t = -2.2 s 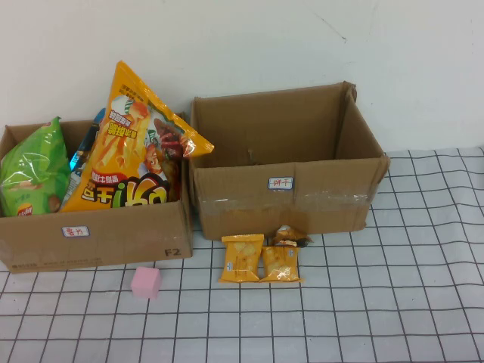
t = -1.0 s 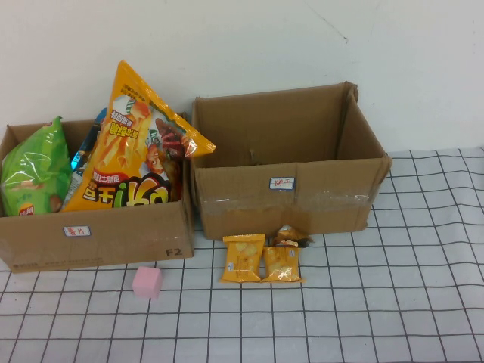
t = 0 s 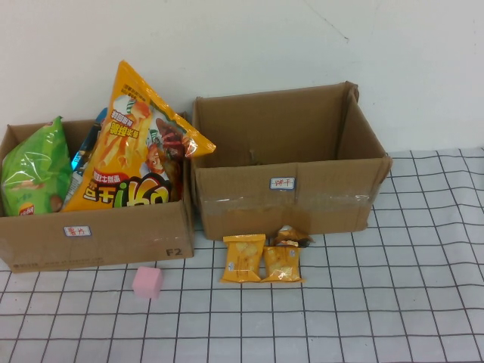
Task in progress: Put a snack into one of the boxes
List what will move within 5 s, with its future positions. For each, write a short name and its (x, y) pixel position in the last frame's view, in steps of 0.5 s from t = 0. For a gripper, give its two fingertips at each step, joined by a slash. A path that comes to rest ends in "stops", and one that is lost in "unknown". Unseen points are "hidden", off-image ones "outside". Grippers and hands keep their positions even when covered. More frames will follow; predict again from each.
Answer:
yellow snack packet: (281, 264) (281, 264) (281, 264) (281, 264) (281, 264) (280, 265) (286, 281) (257, 192) hidden hidden hidden
yellow snack packet: (242, 259) (242, 259) (242, 259) (242, 259) (242, 259) (238, 259) (233, 262) stops
small orange-brown snack packet: (291, 237) (291, 237) (291, 237) (291, 237) hidden hidden hidden (294, 250) stops
robot's right gripper: outside outside (355, 232)/(355, 232) (283, 261)/(294, 251) (259, 268)/(297, 253) (258, 273)/(297, 265) (273, 282)/(293, 275) (253, 227)/(275, 219) (285, 94)/(314, 89) (316, 100)/(334, 97) (308, 218)/(310, 217)

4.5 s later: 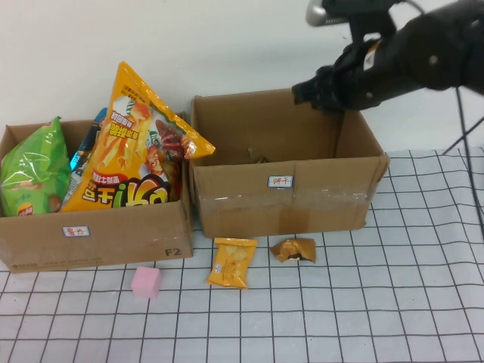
small orange-brown snack packet: (294, 250) (294, 250) (294, 250) (292, 250) (290, 240) (288, 215) (282, 122) hidden hidden hidden hidden
robot's right gripper: (316, 100)/(334, 97) (308, 218)/(310, 217) (283, 251)/(317, 229) (284, 256)/(317, 240) (279, 254)/(308, 241) (290, 246)/(297, 243) (289, 130)/(298, 126) (265, 115)/(290, 104) (300, 47)/(301, 46) (410, 211)/(410, 211) outside

